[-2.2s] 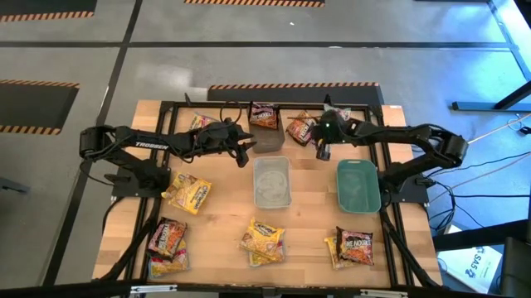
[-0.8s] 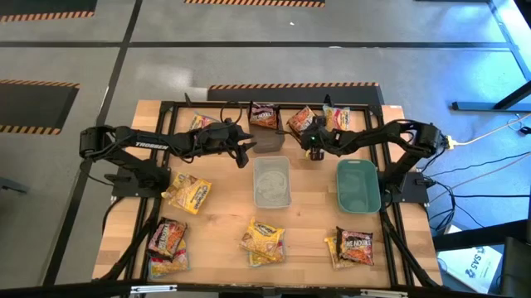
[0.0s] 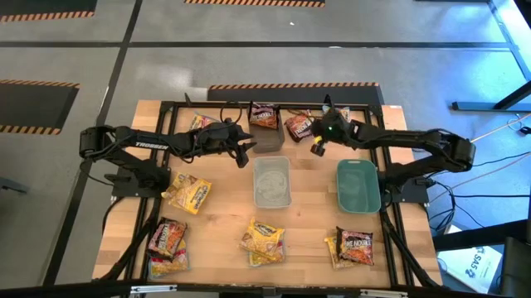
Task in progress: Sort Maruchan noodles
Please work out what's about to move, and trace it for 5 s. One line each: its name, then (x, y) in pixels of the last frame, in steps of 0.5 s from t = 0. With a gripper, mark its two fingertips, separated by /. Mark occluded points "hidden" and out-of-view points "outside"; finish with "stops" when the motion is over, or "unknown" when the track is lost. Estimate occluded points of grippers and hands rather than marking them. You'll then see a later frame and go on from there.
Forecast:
black and red fire noodle packet: (300, 126) (301, 126) (301, 127) (300, 133) (298, 136) (301, 134) (309, 133) (303, 119) (297, 105) (292, 94) (284, 96)
robot's left gripper: (254, 137)/(257, 143) (254, 137)/(257, 143) (254, 137)/(257, 143) (254, 137)/(257, 143) (254, 136)/(257, 143) (254, 136)/(257, 143) (254, 136)/(257, 143) (257, 134)/(261, 144) (265, 132)/(269, 145) (266, 118)/(271, 132) (267, 110)/(272, 125)
robot's right gripper: (312, 128)/(313, 127) (308, 120)/(319, 112) (300, 122)/(312, 114) (297, 131)/(304, 126) (298, 131)/(300, 128) (302, 127)/(304, 125) (311, 125)/(313, 123) (309, 120)/(310, 118) (301, 96)/(301, 94) (303, 88)/(303, 85) (291, 94)/(291, 91)

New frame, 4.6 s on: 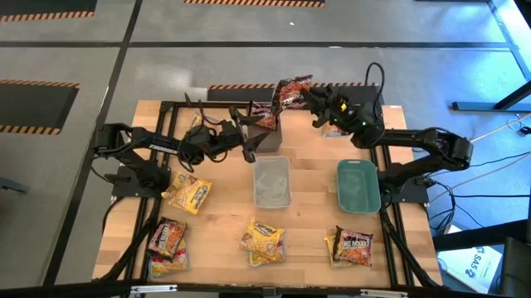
black and red fire noodle packet: (293, 94) (281, 97) (273, 103) (273, 106) (281, 116) (279, 130) (267, 133) (267, 143) (272, 146) (276, 145) (285, 140)
robot's left gripper: (265, 116)/(270, 131) (268, 110)/(273, 125) (267, 105)/(273, 119) (269, 110)/(272, 119) (274, 120)/(277, 128) (274, 129)/(276, 135) (258, 129)/(259, 136) (257, 141)/(257, 147) (262, 144)/(262, 150) (264, 140)/(265, 147) (249, 132)/(250, 142)
robot's right gripper: (303, 88)/(303, 86) (288, 94)/(289, 91) (283, 99)/(283, 96) (281, 102)/(282, 98) (282, 118)/(287, 104) (311, 127)/(317, 113) (301, 138)/(304, 123) (283, 141)/(284, 125) (271, 151)/(271, 137) (271, 147)/(271, 142) (285, 142)/(285, 136)

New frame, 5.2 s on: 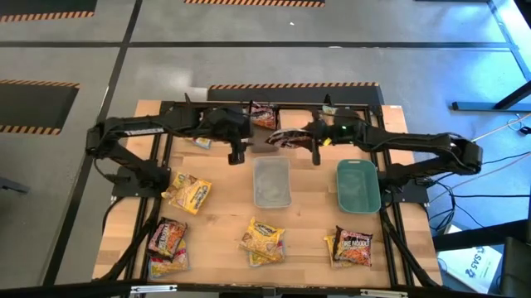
black and red fire noodle packet: (289, 138) (289, 143) (290, 144) (290, 143) (287, 146) (287, 149) (280, 140) (267, 123) (262, 114) (266, 117) (266, 118)
robot's left gripper: (253, 134)/(254, 144) (266, 117)/(269, 126) (267, 123)/(271, 135) (270, 126)/(275, 141) (281, 139)/(283, 155) (283, 141)/(284, 155) (285, 148)/(285, 155) (261, 124)/(262, 131) (254, 112)/(255, 118) (256, 116)/(256, 122) (261, 118)/(261, 124)
robot's right gripper: (290, 141)/(290, 136) (293, 147)/(292, 141) (293, 147)/(292, 141) (293, 146)/(292, 140) (291, 149)/(290, 143) (290, 153)/(290, 146) (290, 152)/(289, 139) (299, 143)/(302, 127) stops

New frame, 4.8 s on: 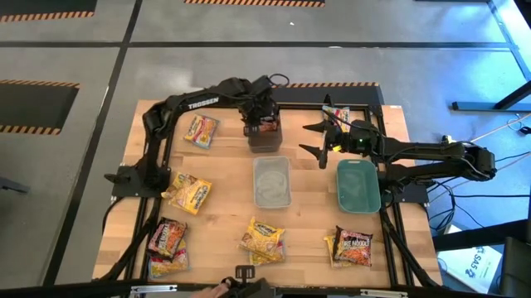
robot's left gripper: (258, 118)/(258, 124) (262, 120)/(261, 126) (261, 117)/(261, 124) (258, 112)/(257, 121) (257, 105)/(258, 115) (247, 101)/(249, 111) (228, 138)/(230, 148) (241, 169)/(242, 180) (247, 177)/(247, 188) (254, 201)/(253, 213) (252, 207)/(251, 218)
robot's right gripper: (299, 145)/(303, 128) (299, 145)/(303, 128) (299, 145)/(303, 128) (299, 145)/(303, 128) (299, 145)/(303, 129) (299, 145)/(303, 129) (299, 148)/(303, 132) (300, 153)/(303, 138) (309, 203)/(307, 188) (325, 250)/(325, 233) (348, 252)/(356, 238)

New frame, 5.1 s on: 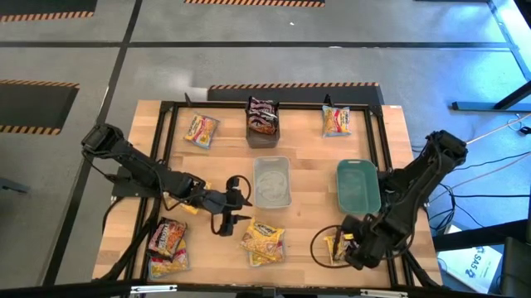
black and red fire noodle packet: (353, 247) (353, 247) (350, 243) (348, 239) (345, 235) (343, 236) (342, 237) (342, 237) (341, 238) (335, 238) (333, 237)
yellow noodle packet: (342, 250) (342, 250) (340, 246) (338, 242) (336, 238) (334, 237) stops
robot's left gripper: (253, 206)/(251, 218) (253, 202)/(253, 214) (252, 202)/(252, 213) (252, 201)/(252, 213) (253, 200)/(253, 212) (274, 212)/(273, 224) (315, 220)/(312, 232) (330, 221)/(327, 232) (326, 225)/(323, 236) (325, 220)/(323, 231) (323, 223)/(321, 231)
robot's right gripper: (347, 255)/(355, 241) (327, 252)/(330, 236) (343, 271)/(349, 257) (334, 263)/(338, 247) (326, 254)/(328, 238) (352, 245)/(360, 231) (352, 245)/(359, 232) (350, 245)/(357, 233) (346, 248)/(352, 236) (338, 245)/(342, 232) (334, 239)/(337, 225)

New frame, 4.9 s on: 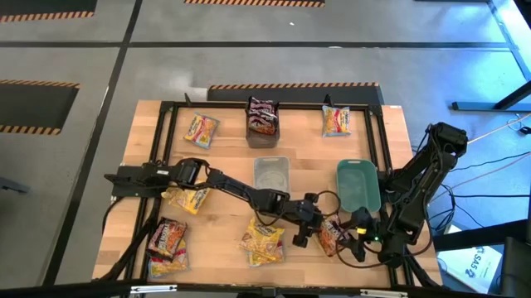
black and red fire noodle packet: (333, 237) (334, 236) (334, 236) (333, 234) (332, 232) (330, 232) (325, 231) (323, 231) (322, 232) stops
robot's left gripper: (324, 221)/(322, 231) (321, 227)/(321, 227) (321, 228)/(321, 228) (320, 226)/(320, 226) (318, 225)/(318, 225) (316, 227)/(316, 227) (311, 226)/(311, 226) stops
robot's right gripper: (335, 241)/(339, 227) (331, 237)/(335, 223) (331, 238)/(335, 224) (332, 238)/(336, 224) (332, 238)/(336, 223) (332, 239)/(336, 225) (332, 238)/(336, 224) (322, 230)/(329, 216) (321, 240)/(326, 224) (322, 232)/(324, 226) (322, 229)/(323, 227)

